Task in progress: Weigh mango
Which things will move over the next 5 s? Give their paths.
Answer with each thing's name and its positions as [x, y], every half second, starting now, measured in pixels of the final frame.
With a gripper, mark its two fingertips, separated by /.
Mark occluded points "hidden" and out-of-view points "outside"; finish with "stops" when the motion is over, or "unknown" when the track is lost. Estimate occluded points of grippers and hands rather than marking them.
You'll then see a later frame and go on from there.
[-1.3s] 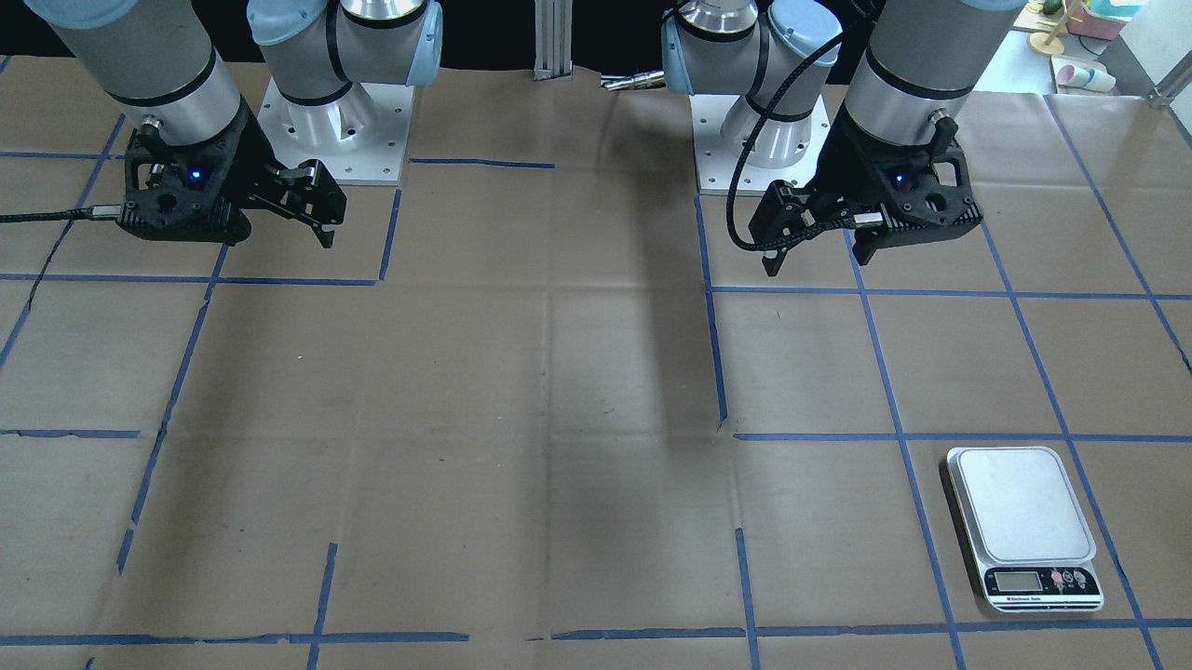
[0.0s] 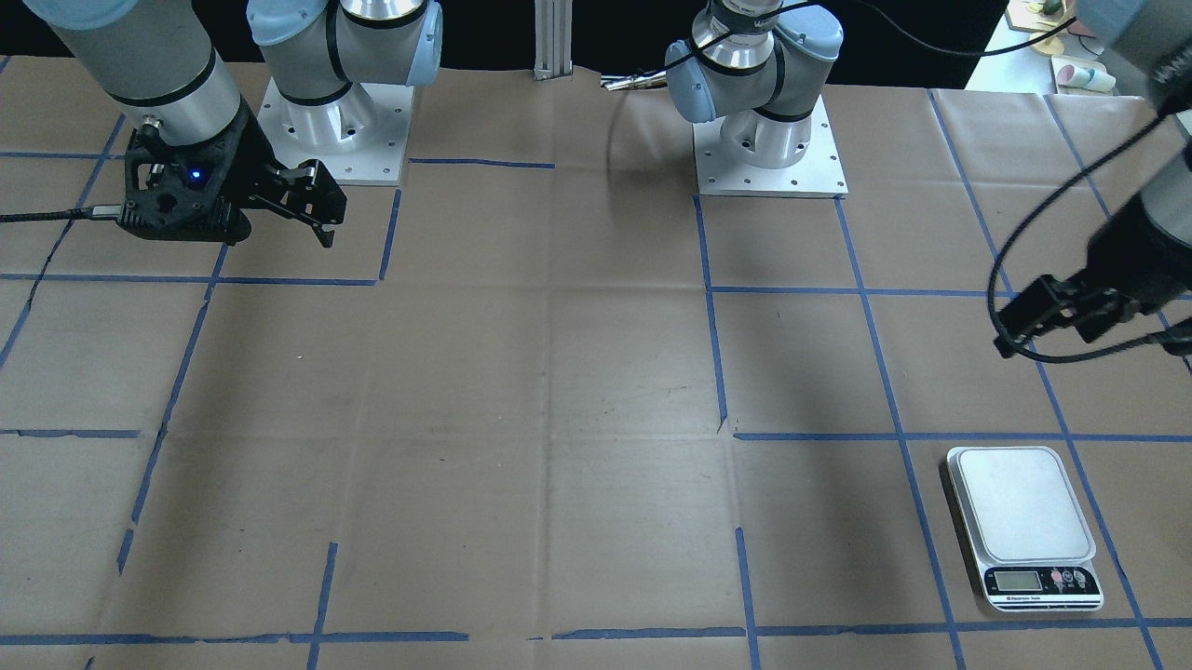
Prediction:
red and yellow mango: hidden hidden hidden hidden hidden hidden hidden hidden [1097, 514] [1064, 508] [1054, 506]
robot's left gripper: [1077, 339]/[1002, 352] outside outside outside outside outside outside outside/[1162, 520] [1086, 525]/[1046, 533] [1080, 519]/[1029, 529] [1138, 475]/[1072, 493]

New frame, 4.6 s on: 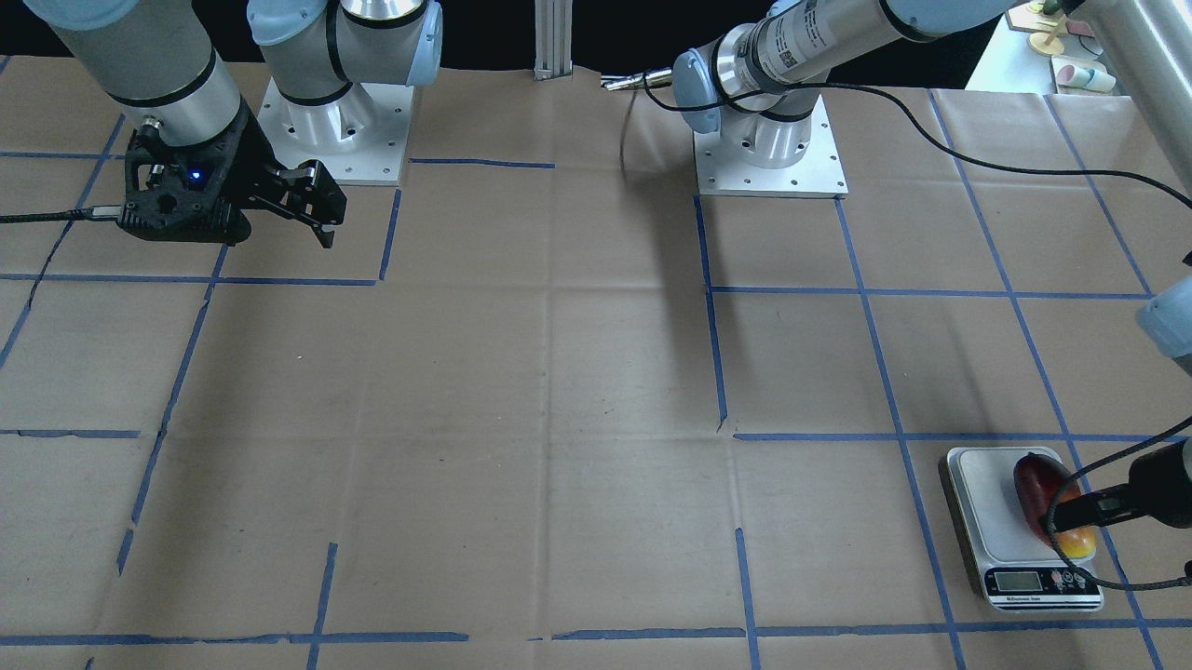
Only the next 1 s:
robot's left gripper: [1100, 516]/[1042, 528] [1120, 452]/[1052, 471] [933, 342]/[855, 361]

